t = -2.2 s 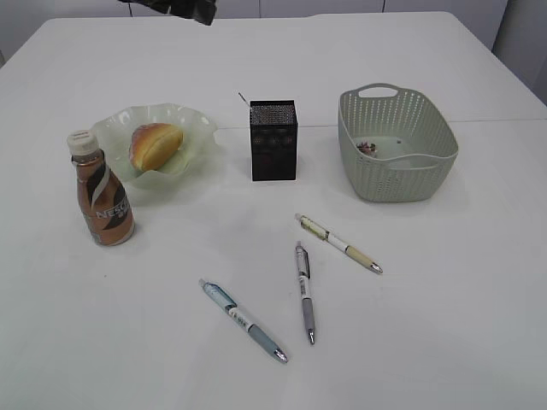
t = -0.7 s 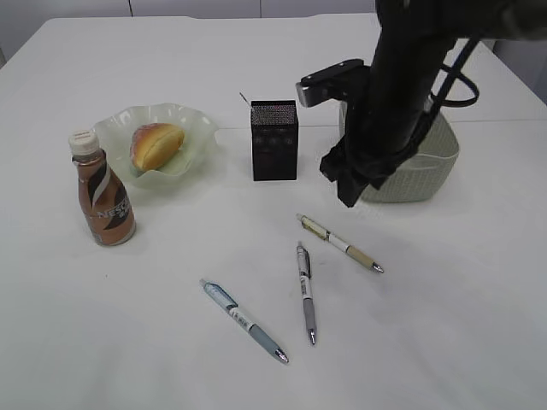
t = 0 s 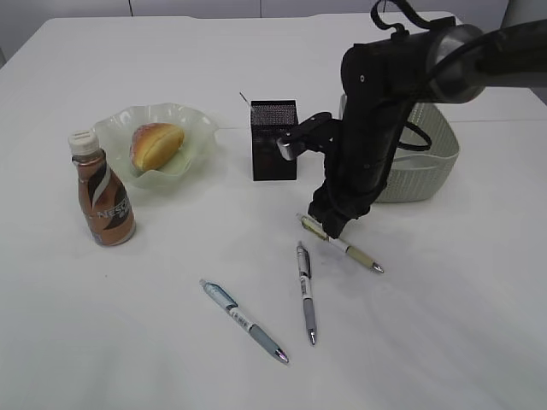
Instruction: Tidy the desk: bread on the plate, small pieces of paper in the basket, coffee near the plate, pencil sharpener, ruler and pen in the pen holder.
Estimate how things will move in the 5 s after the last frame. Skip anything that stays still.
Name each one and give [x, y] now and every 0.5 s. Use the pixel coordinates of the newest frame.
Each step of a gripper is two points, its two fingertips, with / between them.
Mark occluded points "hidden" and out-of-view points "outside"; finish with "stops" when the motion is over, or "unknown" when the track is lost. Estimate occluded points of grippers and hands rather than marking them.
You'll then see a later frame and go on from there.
beige and white pen: [339, 243] [339, 243] [339, 243] [338, 245] [340, 246] [332, 225] [322, 188] [322, 153] [314, 120] [300, 37] [286, 40]
robot's right gripper: [328, 235]/[347, 217] [327, 247]/[344, 228] [326, 253]/[343, 235] [326, 258]/[339, 243] [333, 254]/[336, 250] [322, 217]/[326, 214] [313, 191]/[318, 189] [315, 152]/[320, 151] [308, 126]/[313, 124] [294, 39]/[300, 38] [281, 57]/[287, 56]

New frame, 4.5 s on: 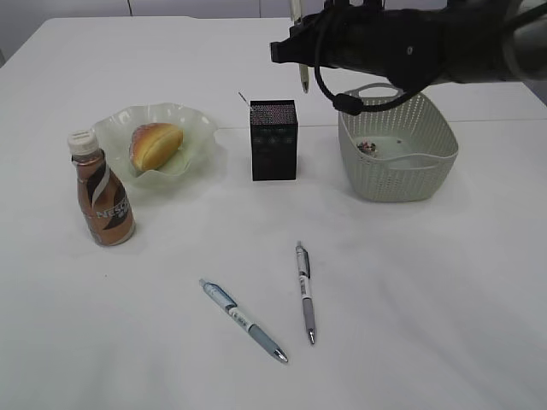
beige and white pen: [299, 34] [285, 40] [278, 53] [276, 71] [275, 134] [278, 131] stops
robot's right gripper: [294, 38]/[299, 37] [281, 55]/[286, 54] [274, 69]/[279, 68] [273, 75]/[278, 74] [266, 77]/[282, 73] [271, 90]/[288, 85] [292, 77]/[311, 74] [313, 139]/[340, 136] [321, 185]/[355, 184] [299, 228]/[334, 228] [289, 265]/[323, 267]

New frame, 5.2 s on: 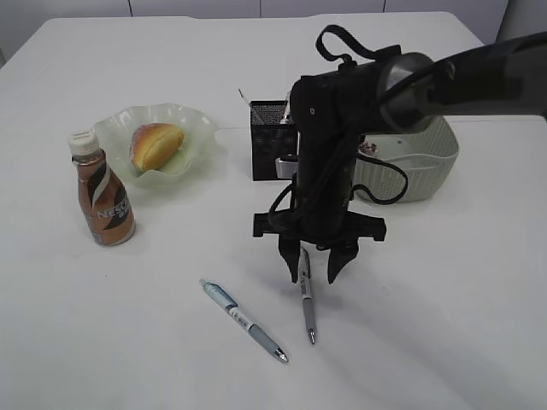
grey and white pen: [305, 293] [305, 293] [305, 293] [306, 293] [308, 293] [317, 294] [322, 290] [312, 247] [291, 162] [278, 101] [278, 75]
robot's right gripper: [290, 279]/[323, 280] [290, 288]/[323, 288] [287, 285]/[320, 285] [292, 284]/[324, 284] [296, 292]/[328, 291] [304, 292]/[319, 292] [312, 290]/[318, 290] [318, 250]/[324, 248] [283, 176]/[289, 173] [251, 56]/[257, 54] [279, 12]/[285, 10]

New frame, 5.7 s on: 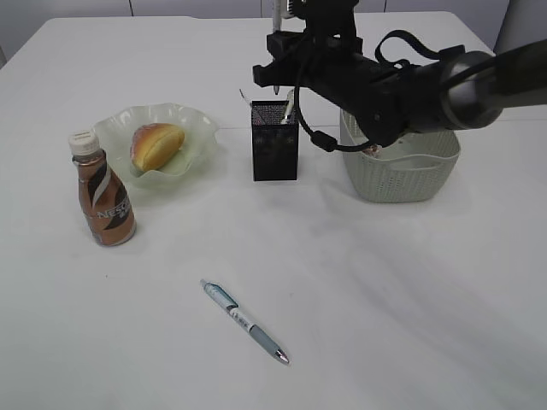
grey and white pen: [277, 38] [275, 66] [274, 80] [274, 96] [269, 131] [269, 131] [269, 131] [269, 131] hidden hidden hidden
robot's right gripper: [270, 45]/[275, 44] [267, 71]/[272, 69] [269, 82]/[273, 81] [270, 82]/[276, 80] [263, 86]/[284, 81] [270, 70]/[293, 65] [290, 88]/[316, 85] [222, 120]/[249, 114] [233, 212]/[261, 196] [217, 280]/[245, 266] [221, 283]/[250, 267]

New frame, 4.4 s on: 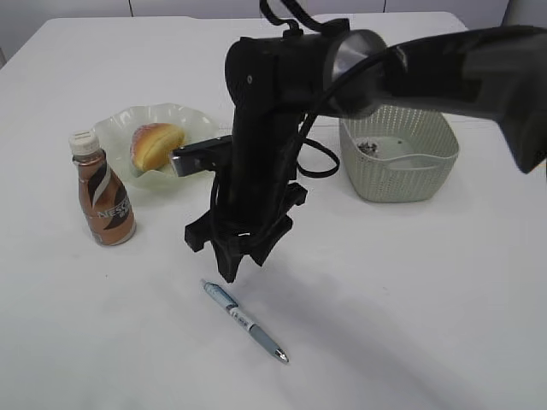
robot's right gripper: [220, 275]/[248, 260] [213, 282]/[242, 268] [222, 287]/[249, 268] [215, 308]/[243, 287] [219, 325]/[246, 304] [221, 325]/[247, 304] [222, 325]/[248, 303] [226, 327]/[251, 305] [225, 327]/[251, 305] [225, 327]/[251, 305] [236, 318]/[242, 313]

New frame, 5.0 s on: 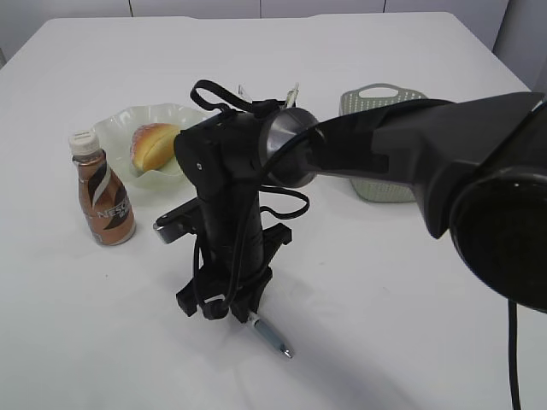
light blue pen: [250, 316] [244, 303] [232, 252] [238, 166] [255, 82] [267, 19] [268, 38] [272, 53] [289, 64] [288, 72] [286, 79]
robot's right gripper: [236, 318]/[242, 313] [234, 311]/[239, 307] [213, 252]/[218, 248] [225, 164]/[231, 159] [248, 80]/[254, 77] [265, 14]/[271, 12] [262, 38]/[267, 37] [270, 55]/[275, 53] [284, 67]/[289, 66] [282, 80]/[287, 79] [281, 83]/[286, 82]

